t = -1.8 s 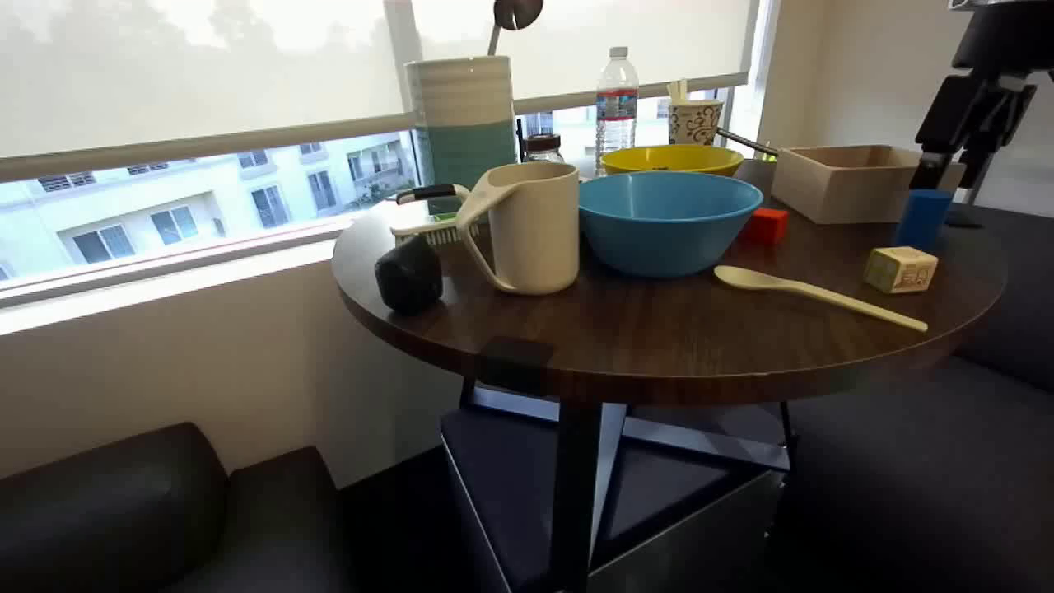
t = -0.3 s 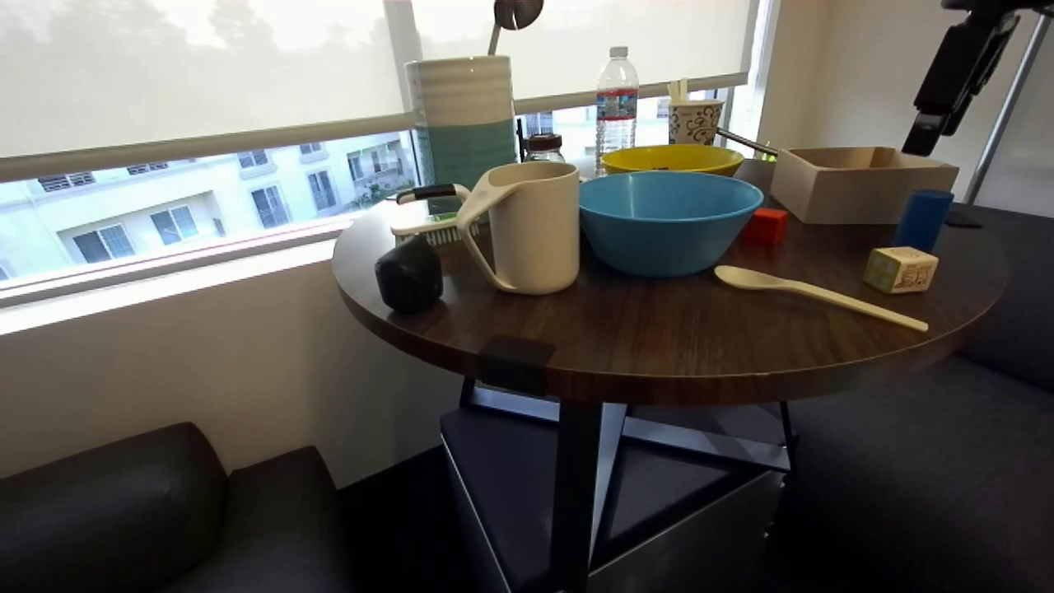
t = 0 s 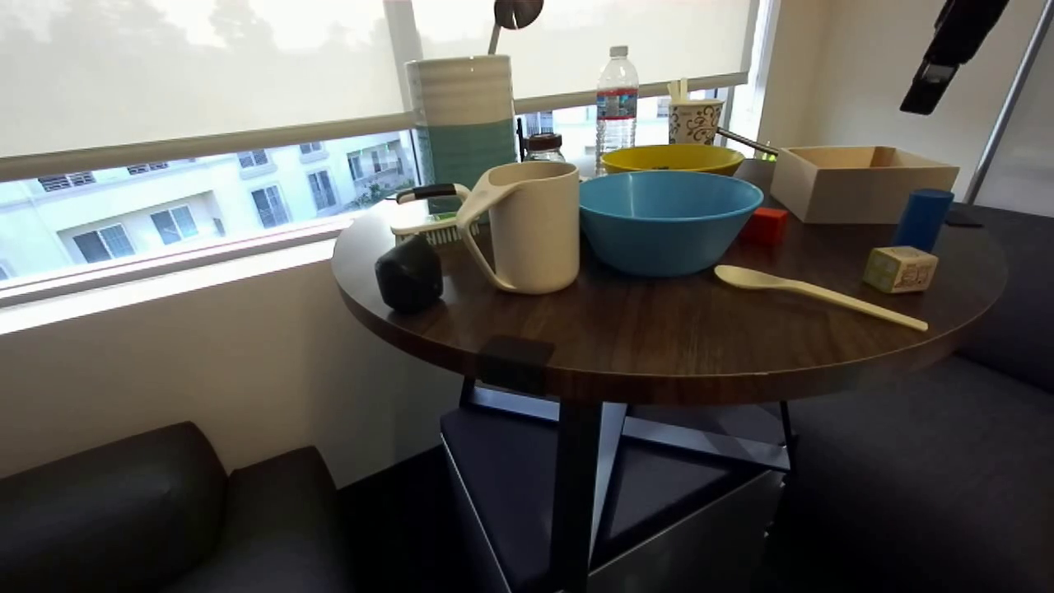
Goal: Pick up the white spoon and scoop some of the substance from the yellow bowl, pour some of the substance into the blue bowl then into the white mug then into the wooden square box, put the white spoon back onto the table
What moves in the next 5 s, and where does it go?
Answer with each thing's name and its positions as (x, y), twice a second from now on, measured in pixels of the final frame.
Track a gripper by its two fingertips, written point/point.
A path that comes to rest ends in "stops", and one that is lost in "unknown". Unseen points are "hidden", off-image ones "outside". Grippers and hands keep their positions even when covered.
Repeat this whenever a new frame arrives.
white spoon: (814, 292) (814, 292) (814, 292) (814, 292) (814, 292) (814, 292) (814, 289) (822, 276) (832, 262) (843, 248) (880, 177)
gripper: (924, 84)/(913, 111) (889, 169)/(908, 187) (864, 204)/(890, 224) (843, 225)/(860, 245) (818, 250)/(829, 270) (816, 270)/(828, 295) (803, 277)/(808, 294) (800, 279)/(803, 291) (800, 278)/(801, 282) (827, 252)/(829, 256) (869, 186)/(870, 190)

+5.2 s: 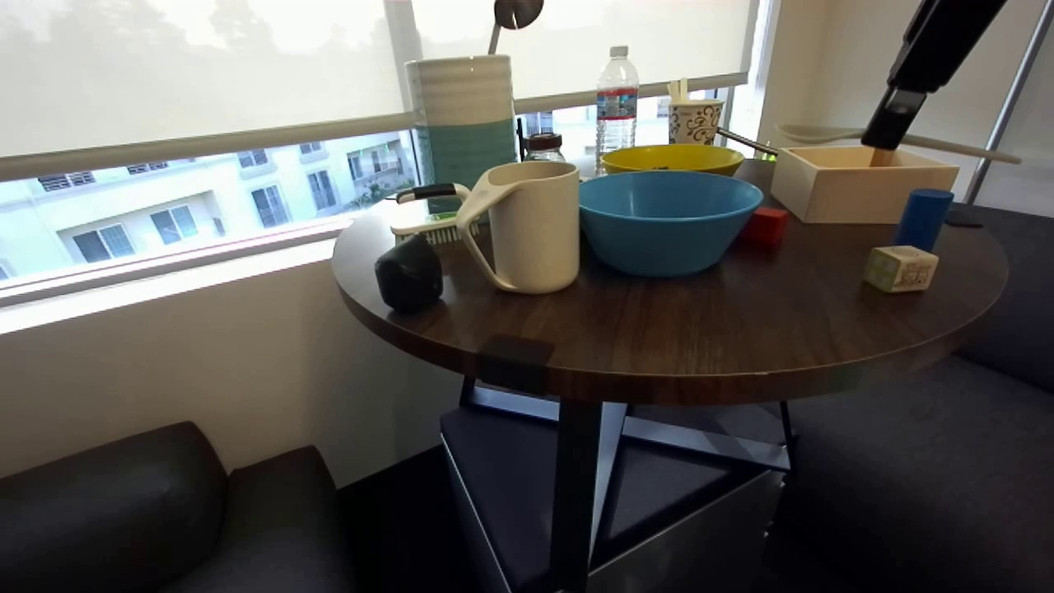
white spoon: (893, 140) (880, 98) (868, 62) (823, 58) (773, 72) (765, 87) (747, 116) (731, 137) (714, 152) (695, 157) (683, 158)
gripper: (875, 144)/(875, 147) (864, 98)/(863, 101) (862, 76)/(862, 79) (814, 43)/(817, 47) (766, 82)/(770, 86) (765, 86)/(768, 90) (748, 116)/(751, 120) (728, 125)/(731, 129) (710, 155)/(713, 160) (691, 158)/(694, 162) (672, 171)/(675, 174)

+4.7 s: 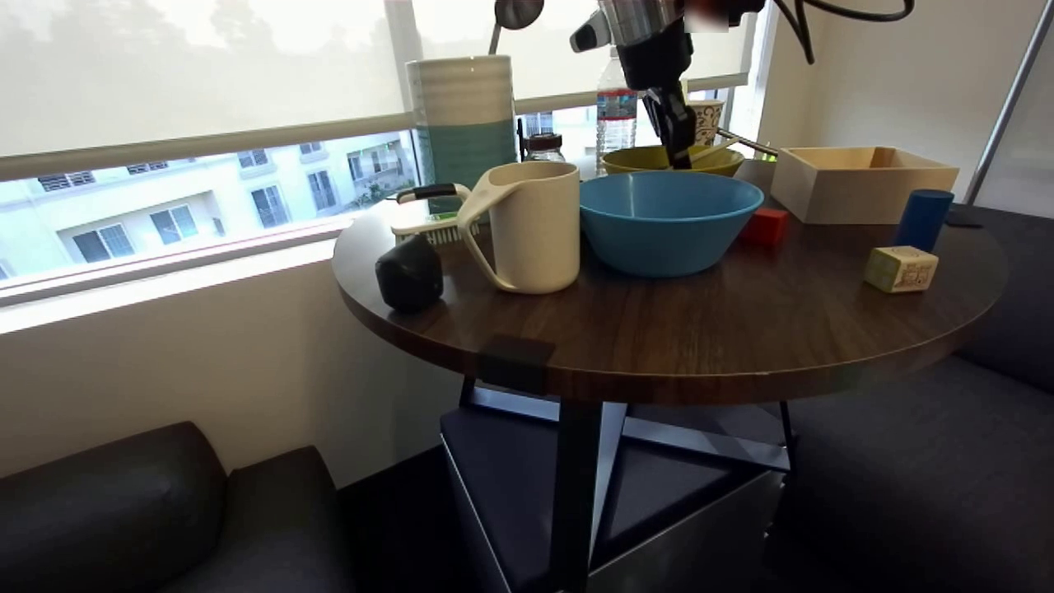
white spoon: (687, 160) (681, 157) (681, 149) (689, 138) (693, 137) (704, 129) (714, 117) (717, 107) (686, 108) (624, 109) (588, 120)
small multicoloured pieces: hidden hidden (643, 155) (648, 144) (651, 146) (660, 145) (667, 140) (668, 130) (638, 131) (580, 128) (548, 140)
gripper: (679, 166)/(682, 170) (667, 167)/(670, 170) (676, 152)/(679, 154) (690, 133)/(693, 136) (691, 130)/(696, 133) (703, 138)/(710, 141) (719, 120)/(727, 124) (717, 112)/(725, 116) (686, 108)/(695, 112) (627, 108)/(635, 113) (582, 122)/(590, 128)

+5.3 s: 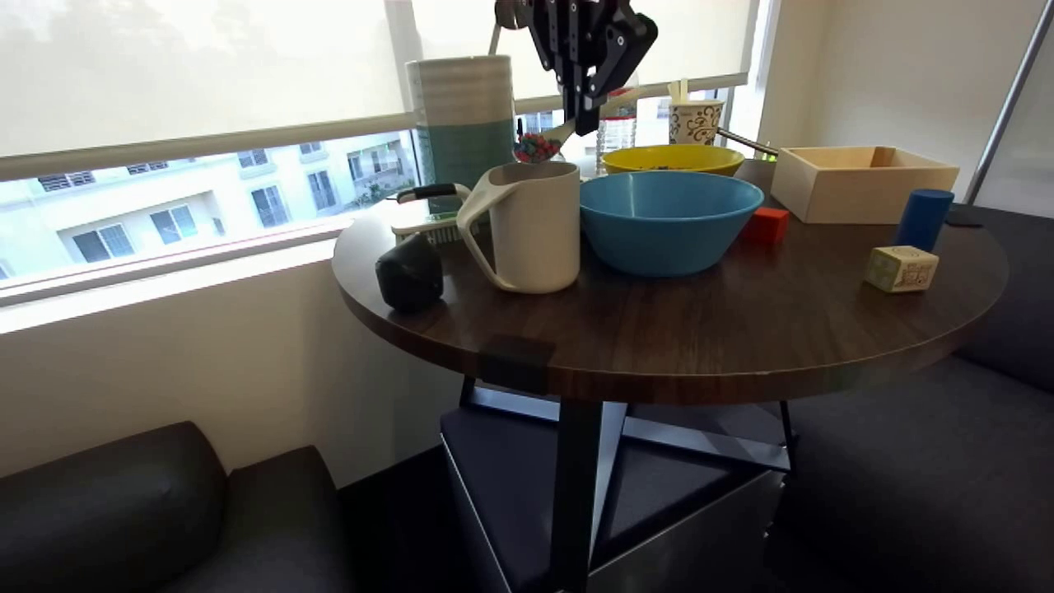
white spoon: (573, 127) (566, 114) (563, 102) (566, 101) (594, 76) (667, 38) (760, 30) (836, 49) (873, 54) (915, 62) (954, 76)
small multicoloured pieces: (535, 148) (532, 145) (534, 142) (532, 137) (554, 104) (617, 60) (700, 46) (767, 57) (805, 61) (845, 72) (878, 93)
gripper: (575, 122)/(584, 128) (565, 110)/(575, 116) (560, 99)/(570, 105) (562, 98)/(572, 104) (586, 76)/(595, 82) (664, 33)/(670, 39) (762, 27)/(764, 34) (824, 52)/(824, 58) (843, 53)/(842, 58) (905, 64)/(902, 69) (952, 79)/(951, 85)

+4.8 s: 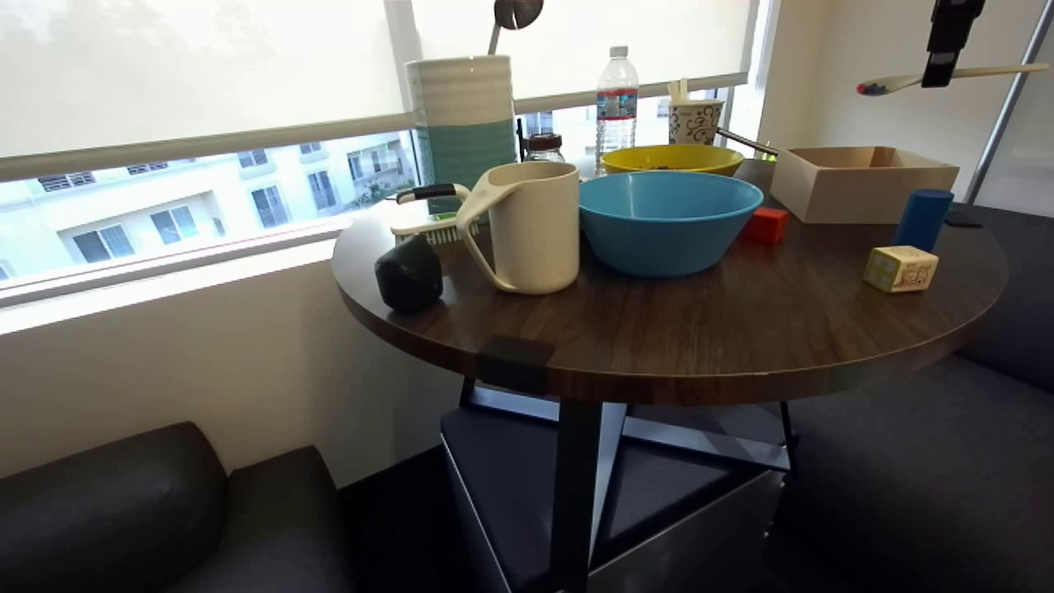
white spoon: (947, 76) (966, 76) (964, 69) (958, 59) (954, 53) (937, 63) (897, 84) (858, 104) (855, 136) (865, 194) (850, 254)
gripper: (935, 77)/(933, 82) (957, 77)/(957, 84) (951, 68)/(952, 76) (942, 56)/(945, 65) (936, 46)/(940, 55) (932, 55)/(935, 64) (899, 47)/(902, 54) (844, 98)/(850, 101) (845, 160)/(857, 163) (851, 182)/(864, 184) (847, 271)/(866, 276)

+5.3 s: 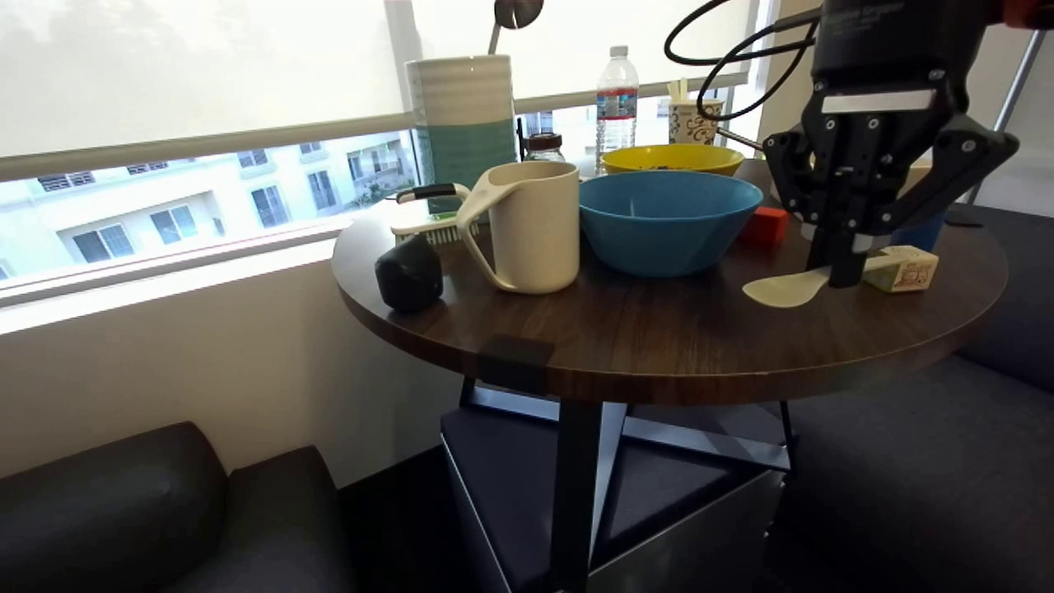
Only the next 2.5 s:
white spoon: (827, 273) (812, 281) (809, 297) stops
gripper: (821, 278)/(838, 284) (797, 283)/(812, 289) (802, 300)/(818, 307) (786, 276)/(866, 302) (798, 186)/(938, 213) (811, 115)/(906, 132)

